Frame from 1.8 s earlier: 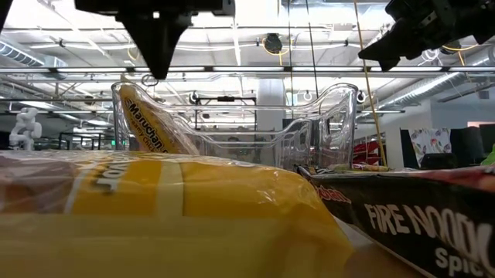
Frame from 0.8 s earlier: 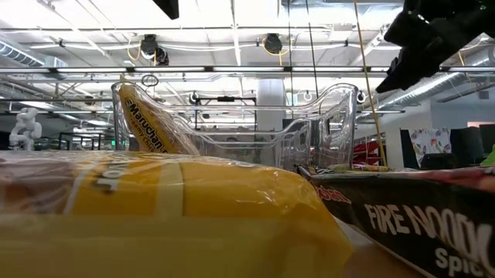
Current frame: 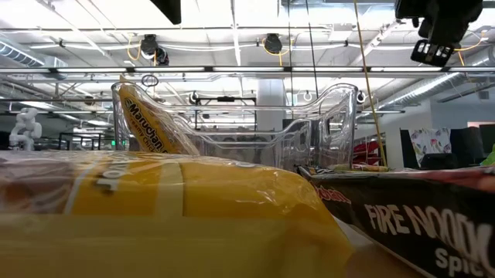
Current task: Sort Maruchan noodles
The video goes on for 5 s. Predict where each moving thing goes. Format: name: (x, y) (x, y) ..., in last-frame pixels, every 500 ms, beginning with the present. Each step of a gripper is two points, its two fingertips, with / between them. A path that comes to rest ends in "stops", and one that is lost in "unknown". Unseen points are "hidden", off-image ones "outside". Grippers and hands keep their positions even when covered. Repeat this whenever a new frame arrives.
robot's left gripper: (176, 26)/(178, 25) (175, 24)/(178, 23) (174, 19)/(176, 19) (172, 17)/(174, 17) stops
robot's right gripper: (432, 39)/(432, 39) (445, 38)/(443, 45) (475, 51)/(470, 67) outside/(488, 84) outside outside outside outside outside outside (411, 92)/(411, 92)

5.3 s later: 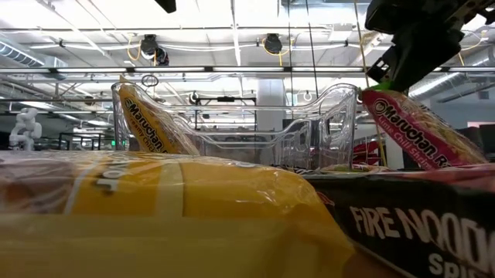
pink and green Maruchan noodle packet: (424, 133) (387, 117) (350, 100) (314, 71) (288, 61) (281, 78) (282, 83) stops
robot's left gripper: (171, 14)/(173, 13) (171, 14)/(173, 13) (171, 15)/(174, 14) (172, 17)/(175, 16) (172, 17)/(175, 16) (172, 17)/(175, 16) (173, 17)/(175, 16) (193, 17)/(195, 16) (204, 25)/(205, 25) (204, 28)/(204, 27) (215, 35)/(216, 34)
robot's right gripper: (392, 89)/(392, 89) (382, 71)/(382, 71) (345, 49)/(345, 49) (321, 21)/(321, 21) (294, 18)/(294, 18) (276, 34)/(276, 34) stops

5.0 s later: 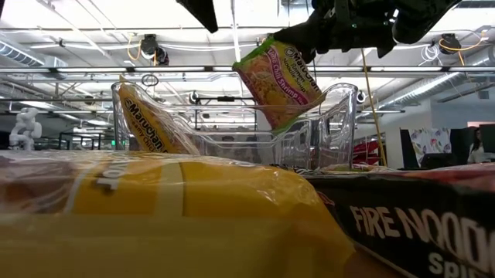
robot's left gripper: (215, 35)/(216, 34) (236, 45)/(238, 41) (238, 56)/(239, 53) (233, 56)/(234, 54) (235, 58)/(236, 55) (242, 57)/(243, 54) (243, 69)/(244, 67) (243, 69)/(244, 67) (243, 75)/(244, 73) stops

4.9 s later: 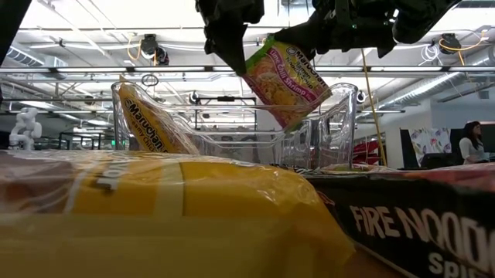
pink and green Maruchan noodle packet: (284, 83) (284, 83) (284, 83) (286, 83) (286, 83) (280, 87) (263, 95) (247, 104) (229, 116) (209, 133) (198, 147)
robot's left gripper: (242, 75)/(243, 74) (241, 74)/(241, 74) (246, 67)/(246, 67) (274, 47)/(274, 47) (272, 49)/(272, 49) (272, 49)/(272, 49) (271, 50)/(271, 50) (251, 66)/(251, 66) (226, 79)/(226, 79) (208, 97)/(208, 97) (195, 117)/(195, 117)

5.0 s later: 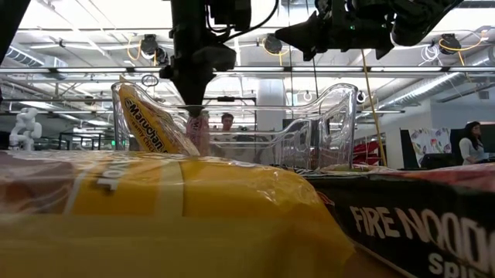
pink and green Maruchan noodle packet: (198, 147) (204, 134) (221, 140) (217, 143) (208, 144) (201, 145) (198, 145) (196, 146) (193, 145) stops
robot's left gripper: (195, 117)/(195, 117) (202, 98)/(202, 98) (221, 100)/(221, 100) (206, 118)/(206, 118) (197, 113)/(197, 113) (187, 120)/(187, 120) (186, 121)/(188, 121) (186, 122)/(187, 121) (167, 120)/(168, 120) (163, 120)/(164, 120) (163, 120)/(164, 120)

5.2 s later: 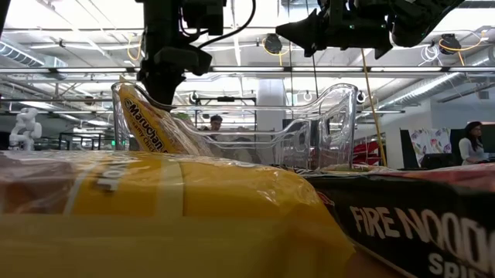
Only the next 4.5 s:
robot's left gripper: (162, 120)/(163, 120) (165, 112)/(165, 111) (166, 101)/(166, 101) (177, 73)/(178, 73) (165, 26)/(166, 25) outside outside outside outside outside
robot's right gripper: (278, 29)/(278, 30) (278, 30)/(278, 30) (278, 30)/(278, 30) (293, 13)/(293, 14) (329, 10)/(328, 10) (336, 8)/(336, 8) (345, 33)/(345, 34) (384, 35)/(383, 37) (402, 56)/(401, 58) (404, 79)/(404, 81)

